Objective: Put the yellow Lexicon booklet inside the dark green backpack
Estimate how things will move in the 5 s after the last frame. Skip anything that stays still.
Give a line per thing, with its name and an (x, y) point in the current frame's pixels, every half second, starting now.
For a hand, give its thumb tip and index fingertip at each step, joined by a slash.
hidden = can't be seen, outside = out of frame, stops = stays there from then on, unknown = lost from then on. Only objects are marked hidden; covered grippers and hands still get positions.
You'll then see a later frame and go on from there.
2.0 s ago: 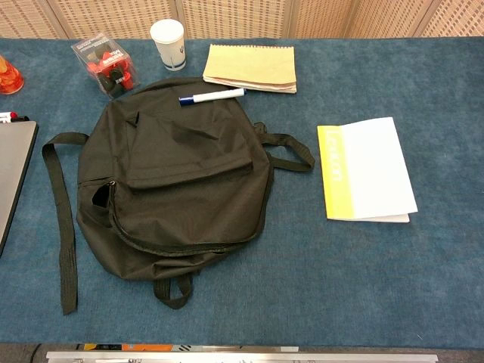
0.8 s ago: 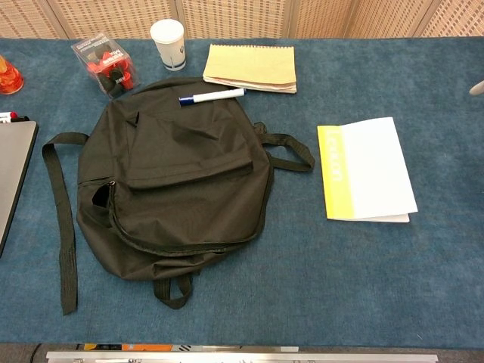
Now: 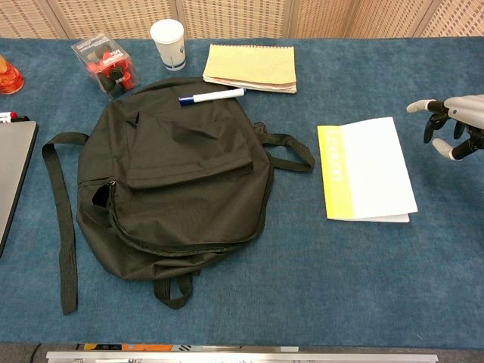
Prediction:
yellow and white Lexicon booklet: (366, 171) (366, 171) (349, 179) (345, 181) (345, 181) (345, 181) (345, 181) (346, 180) (350, 168) (355, 156) (355, 156)
right robot hand: (434, 141)/(408, 110) (414, 144)/(390, 114) (371, 144)/(346, 113) (402, 126)/(375, 84) (381, 180)/(340, 113) (353, 252)/(301, 193) (352, 273)/(299, 220) (349, 274)/(297, 224) (368, 255)/(320, 206) (395, 224)/(354, 173) (394, 211)/(355, 158)

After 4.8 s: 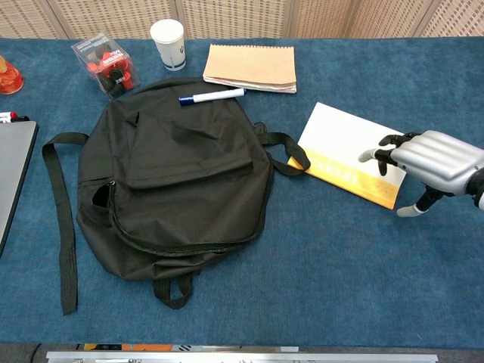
yellow and white Lexicon booklet: (355, 156) (355, 156) (354, 156) (354, 153) (354, 147) (353, 143) (353, 145) (352, 145) (351, 137) (350, 126) (348, 116)
right robot hand: (399, 213)/(360, 160) (388, 210)/(349, 155) (382, 210)/(342, 156) (387, 203)/(349, 150) (396, 183)/(362, 127) (403, 180)/(371, 122) (392, 188)/(362, 133) (388, 187)/(358, 132) (384, 171)/(357, 129) (381, 150)/(359, 124) (385, 130)/(369, 119)

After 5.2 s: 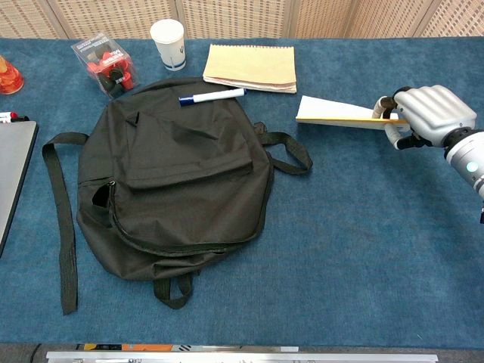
yellow and white Lexicon booklet: (349, 115) (352, 114) (352, 116) (363, 107) (373, 92) (399, 51) (422, 34) (429, 33) (436, 36) (440, 35) (443, 31)
left robot hand: outside outside outside outside outside (16, 220)/(68, 172) (69, 232)/(122, 195) (97, 235)/(147, 203) (121, 227)/(164, 197) (137, 221)/(158, 206) (148, 218)/(156, 211)
right robot hand: (387, 126)/(376, 118) (386, 132)/(383, 124) (388, 132)/(387, 125) (400, 116)/(400, 108) (418, 91)/(417, 81) (461, 41)/(464, 29) outside outside outside outside outside

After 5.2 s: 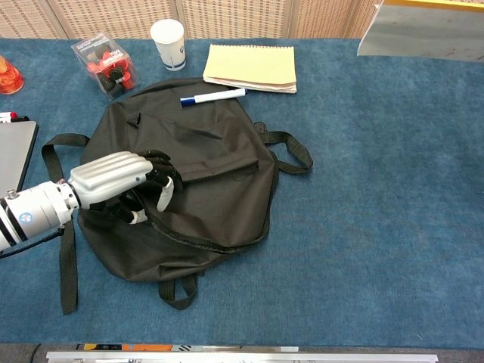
yellow and white Lexicon booklet: (444, 29) (405, 35) (329, 39) (236, 81) (146, 148) (144, 179) (156, 170) (165, 179) (174, 196) (175, 178) (168, 182)
dark green backpack: (177, 180) (175, 181) (173, 171) (172, 160) (171, 154) (164, 148) (151, 145) (148, 147) (150, 150) (150, 154) (148, 158)
white marker with blue cap: (214, 97) (213, 97) hidden hidden hidden hidden hidden (206, 85) (206, 85) hidden (206, 85)
left robot hand: (154, 216)/(160, 209) (141, 163)/(146, 142) (124, 111)/(123, 87) (115, 90)/(111, 71) (112, 80)/(107, 65) (99, 72)/(95, 58) (85, 67)/(81, 55) (80, 70)/(78, 58) (77, 74)/(76, 61) (73, 77)/(73, 64) (69, 77)/(73, 63)
right robot hand: outside (476, 34)/(482, 17) (432, 35)/(437, 17) (342, 71)/(342, 54) (244, 128)/(239, 114) (212, 162)/(208, 153) (208, 163)/(203, 154) (211, 182)/(207, 174) (221, 196)/(218, 190) (227, 166)/(224, 160) (214, 187)/(210, 179)

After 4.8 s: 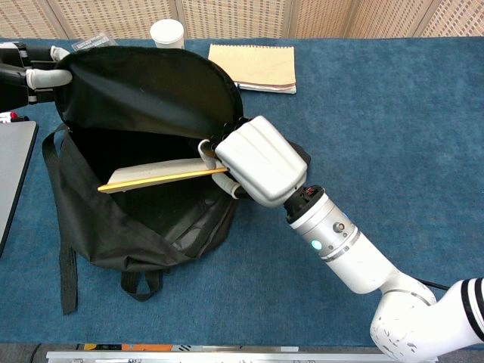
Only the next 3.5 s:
yellow and white Lexicon booklet: (166, 175) (171, 192) (174, 170) (170, 169) (174, 170) hidden hidden hidden
dark green backpack: (148, 157) (147, 161) (150, 163) (150, 163) (151, 167) (159, 174) stops
white marker with blue cap: (206, 85) (206, 85) hidden (206, 85) (206, 88) (207, 91) (207, 92) (207, 95)
left robot hand: (70, 76)/(73, 62) (68, 78)/(73, 64) (65, 83)/(71, 70) (64, 85)/(71, 70) (67, 88)/(77, 73) (61, 99)/(94, 64) (31, 103)/(59, 65) (0, 92)/(8, 61)
right robot hand: (214, 175)/(211, 166) (214, 206)/(209, 199) (216, 185)/(211, 177) (206, 181)/(202, 173) (220, 191)/(182, 147) (257, 191)/(216, 138) (366, 154)/(341, 104) (467, 119)/(464, 101)

